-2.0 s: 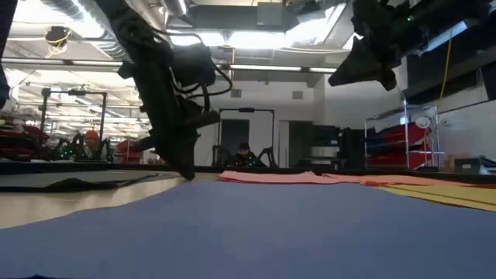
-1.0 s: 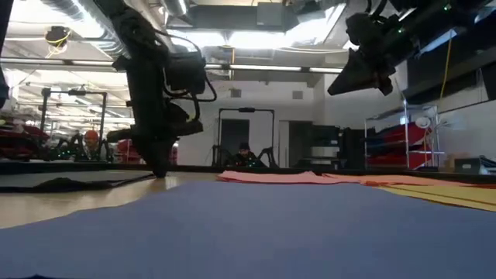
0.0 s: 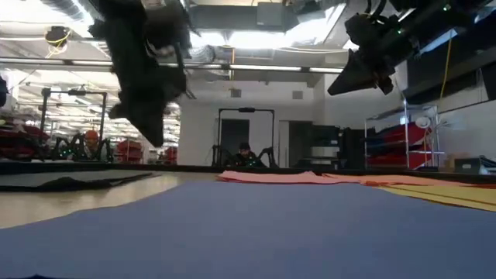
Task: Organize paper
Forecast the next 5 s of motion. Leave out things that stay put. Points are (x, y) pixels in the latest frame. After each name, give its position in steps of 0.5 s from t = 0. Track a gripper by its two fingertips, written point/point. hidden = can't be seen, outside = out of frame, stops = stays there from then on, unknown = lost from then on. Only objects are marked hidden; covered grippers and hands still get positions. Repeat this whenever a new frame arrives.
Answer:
left gripper: (157, 147)/(161, 146) (77, 126)/(82, 125) (0, 165)/(1, 163) (2, 184)/(7, 182) (51, 160)/(58, 158) (75, 163)/(81, 162) (88, 176)/(95, 174) (103, 178)/(109, 177) (113, 150)/(117, 149) (97, 163)/(102, 163) (112, 175)/(117, 175)

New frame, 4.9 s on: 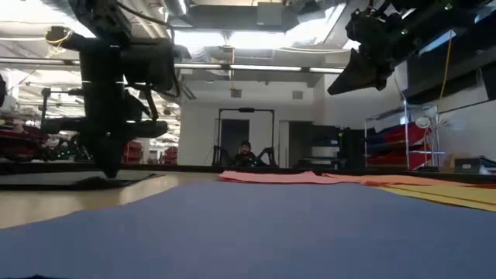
left gripper: (109, 178)/(114, 178) (124, 164)/(128, 164) (108, 150)/(112, 149) (48, 135)/(50, 134) (5, 127)/(6, 125) (33, 150)/(36, 148) (60, 173)/(66, 171) (58, 185)/(65, 183) (17, 181)/(22, 180) (0, 181)/(0, 179) (0, 179)/(0, 177)

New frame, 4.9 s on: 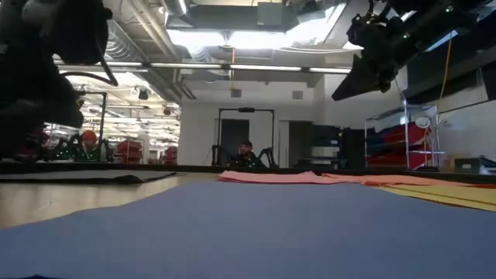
dark gray paper stack: (71, 176) (71, 176) (85, 175) (96, 174) (109, 174) (112, 174) stops
left gripper: (0, 178)/(0, 177) (0, 180)/(0, 177) (0, 180)/(4, 177) (6, 179)/(23, 177) (48, 173)/(61, 171) (51, 176)/(60, 175) (36, 177)/(45, 176) (46, 172)/(54, 171) (51, 175)/(58, 174) (41, 179)/(48, 178) (29, 178)/(36, 177)

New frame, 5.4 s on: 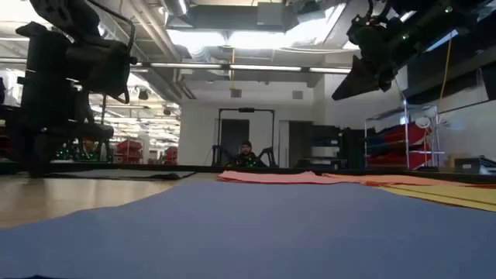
dark gray paper stack: (116, 174) (120, 173) (123, 173) (126, 173) (126, 173) (126, 173) (124, 173) stops
left gripper: (33, 178)/(40, 177) (52, 173)/(59, 172) (72, 167)/(78, 167) (92, 162)/(98, 161) (152, 164)/(157, 164) (212, 167)/(216, 166) (187, 179)/(191, 178) (181, 172)/(185, 171) (160, 158)/(164, 157) (155, 176)/(159, 175) (159, 180)/(164, 179)

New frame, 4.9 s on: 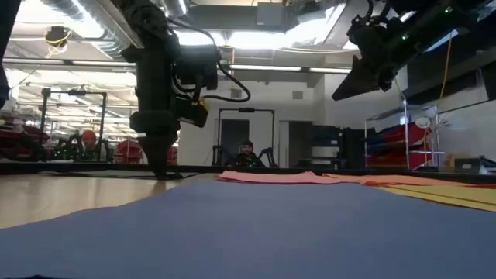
left gripper: (159, 181)/(164, 179) (159, 179)/(164, 177) (153, 178)/(158, 177) (147, 182)/(152, 181) (152, 182)/(156, 180) (156, 181)/(160, 180) (158, 180)/(163, 179) (158, 178)/(163, 176) (159, 171)/(164, 170) (167, 125)/(172, 123) (120, 160)/(126, 158)
right gripper: (332, 96)/(335, 101) (332, 96)/(335, 101) (332, 96)/(335, 101) (332, 96)/(335, 101) (332, 96)/(335, 101) (332, 96)/(335, 101) (332, 96)/(335, 101) (332, 96)/(335, 101) (332, 96)/(335, 101) (329, 98)/(333, 103) (298, 105)/(301, 109)

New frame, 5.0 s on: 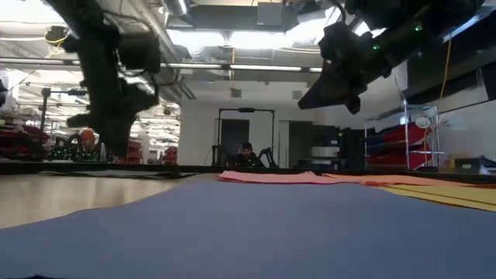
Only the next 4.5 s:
dark gray paper stack: (121, 173) (121, 173) (121, 173) (121, 174) (113, 176) (107, 177) stops
left gripper: (120, 160)/(126, 158) (99, 175)/(104, 174) (104, 173)/(109, 173) (99, 178)/(105, 177) (86, 178)/(92, 177) (102, 150)/(108, 148) (143, 118)/(148, 115) (160, 131)/(165, 129) (160, 150)/(165, 148) (153, 163)/(158, 162)
right gripper: (298, 105)/(301, 109) (280, 96)/(283, 101) (277, 96)/(280, 101) (277, 97)/(280, 102) (277, 97)/(281, 102) (277, 97)/(281, 102) (268, 90)/(271, 95) (222, 91)/(226, 96) (184, 108)/(188, 113) (163, 129)/(168, 134)

